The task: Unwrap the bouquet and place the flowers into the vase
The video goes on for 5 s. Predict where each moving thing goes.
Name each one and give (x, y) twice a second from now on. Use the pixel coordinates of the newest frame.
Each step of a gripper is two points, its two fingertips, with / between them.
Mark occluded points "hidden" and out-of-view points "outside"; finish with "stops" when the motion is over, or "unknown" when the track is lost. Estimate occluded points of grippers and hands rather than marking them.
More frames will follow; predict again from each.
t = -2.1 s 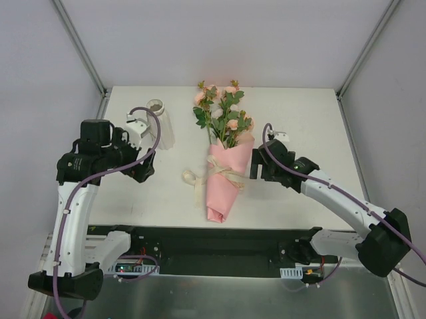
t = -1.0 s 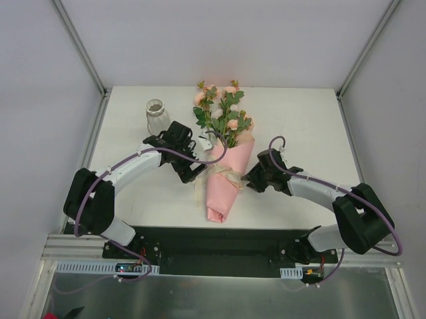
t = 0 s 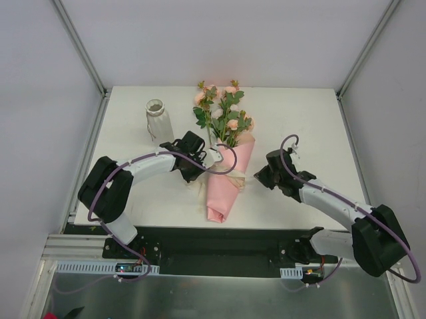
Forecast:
pink wrapping paper: (227, 175) (227, 175) (227, 175) (227, 175) (227, 175) (227, 175) (227, 175) (227, 172) (229, 171) (236, 175) (243, 180)
robot's left gripper: (195, 178)/(195, 179) (185, 173)/(186, 173) (145, 155)/(145, 155) (115, 164)/(116, 165) (101, 159)/(125, 169) (113, 161)/(136, 168) (116, 165)/(139, 172) (116, 165)/(139, 171) (114, 163)/(137, 171) (111, 154)/(135, 162) (112, 156)/(135, 164)
robot's right gripper: (256, 175)/(256, 175) (266, 171)/(266, 171) (297, 170)/(297, 170) (326, 172)/(326, 172) (264, 168)/(289, 167) (216, 211)/(228, 189) (211, 213)/(218, 191) (213, 199)/(220, 180) (220, 181)/(242, 168) (245, 178)/(272, 177) (264, 174)/(284, 182)

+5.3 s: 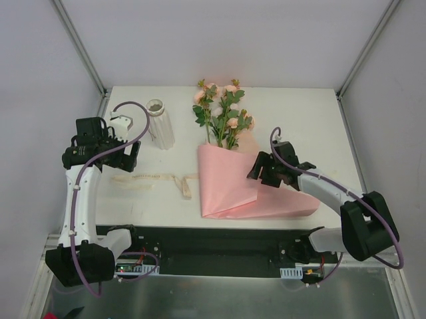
pink wrapping paper: (248, 183) (244, 183) (240, 183) (229, 184) (223, 183) stops
robot's left gripper: (111, 154)/(135, 163) (112, 155)/(136, 163) (101, 150)/(127, 157) (84, 144)/(114, 151) (122, 142)/(144, 155) (168, 160)/(182, 172) (175, 157)/(188, 167) (182, 162)/(188, 167) (183, 158)/(186, 160) (184, 158)/(185, 158) (188, 154)/(189, 154)
robot's right gripper: (248, 176)/(261, 181) (239, 166)/(239, 166) (174, 167)/(174, 167) (146, 175)/(164, 166) (221, 147)/(237, 145) (236, 144)/(251, 141) (245, 142)/(260, 140) (246, 139)/(259, 138) (246, 139)/(258, 139) (247, 139)/(258, 138) (249, 134)/(259, 134)

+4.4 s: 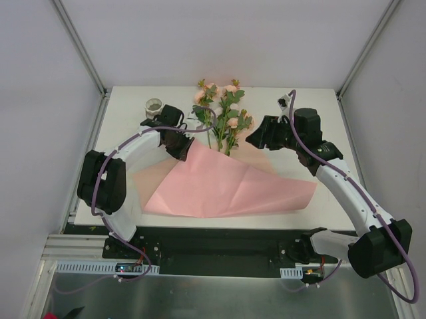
pink wrapping paper: (222, 182) (222, 181) (223, 184) (224, 190) (223, 194) (219, 201) (216, 212) (214, 219) (217, 218) stops
long peach rose stem: (207, 129) (207, 129) (207, 129) (207, 129) (207, 129) (207, 129) (207, 129) (207, 129) (202, 129) (198, 130) (198, 130)
pale pink rose stem: (218, 142) (218, 142) (218, 142) (218, 142) (218, 142) (218, 142) (218, 142) (218, 142) (220, 143) (224, 145) (226, 146)
robot's left gripper: (184, 158)/(186, 159) (186, 152)/(187, 153) (187, 186)/(187, 187) (178, 205)/(174, 221) (174, 170)/(170, 204) (157, 149)/(168, 178) (116, 133)/(141, 140) (113, 143)/(137, 147) (114, 151)/(137, 154) stops
robot's right gripper: (247, 139)/(258, 139) (249, 137)/(259, 137) (236, 133)/(245, 133) (218, 174)/(224, 172) (225, 199)/(237, 191) (223, 165)/(235, 160) (216, 134)/(224, 133) (219, 136)/(225, 135) (219, 139)/(220, 139) (221, 128)/(223, 128) (221, 138)/(228, 138)

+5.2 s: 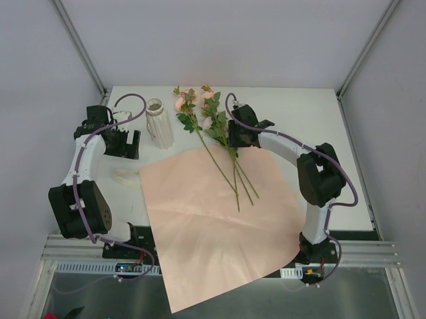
long peach rose stem: (198, 130) (198, 130) (198, 130) (198, 130) (198, 130) (196, 130) (197, 129) (191, 54) (166, 28) (153, 23) (149, 43)
robot's left gripper: (115, 153)/(137, 157) (116, 156)/(138, 160) (117, 157)/(138, 161) (116, 157)/(138, 161) (116, 155)/(138, 159) (117, 153)/(139, 158) (116, 154)/(138, 159) (105, 152)/(128, 152) (106, 153)/(128, 153) (107, 151)/(128, 151) (109, 151)/(130, 151)
robot's right gripper: (230, 144)/(238, 144) (225, 146)/(229, 145) (215, 142)/(222, 141) (199, 144)/(207, 141) (200, 144)/(205, 142) (202, 145)/(204, 144) (203, 141)/(203, 141) (192, 69)/(192, 69) (155, 32)/(155, 32) (153, 40)/(153, 40) (150, 64)/(150, 64)

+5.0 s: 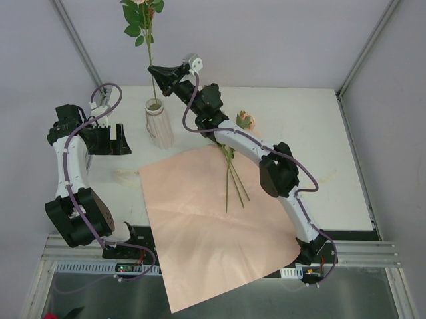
long peach rose stem: (148, 45) (157, 61) (149, 61) stops
long peach rose stem: (220, 136) (220, 136) (220, 136) (220, 136) (220, 135) (220, 135) (213, 121) (192, 68) (172, 26) (162, 30) (152, 48)
robot's right gripper: (150, 67)/(150, 67) (156, 109)/(166, 100) (185, 105)/(206, 94) (224, 136)/(237, 131) (215, 135)/(225, 131) (218, 138)/(221, 137) (214, 125)/(215, 125) (197, 89)/(198, 88) (161, 23)/(162, 23) (158, 33)/(159, 33) (151, 59)/(152, 59)

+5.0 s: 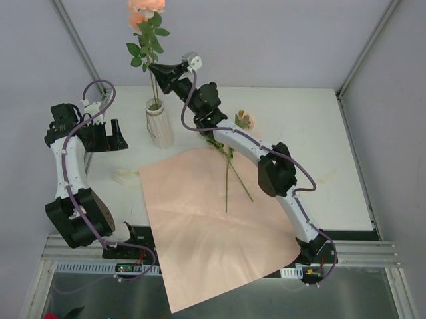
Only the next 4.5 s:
long peach rose stem: (152, 50) (144, 55) (137, 59) (130, 63) stops
pale pink rose stem: (221, 148) (221, 148) (221, 148) (221, 148) (221, 148) (220, 148) (219, 148) (208, 113) (189, 50) (154, 39)
robot's right gripper: (150, 66)/(151, 65) (158, 109)/(172, 98) (206, 121)/(224, 114) (215, 139)/(234, 131) (214, 147)/(228, 140) (214, 150)/(221, 147) (217, 150)/(219, 149) (216, 130)/(216, 130) (186, 66)/(186, 66) (145, 46)/(145, 46)

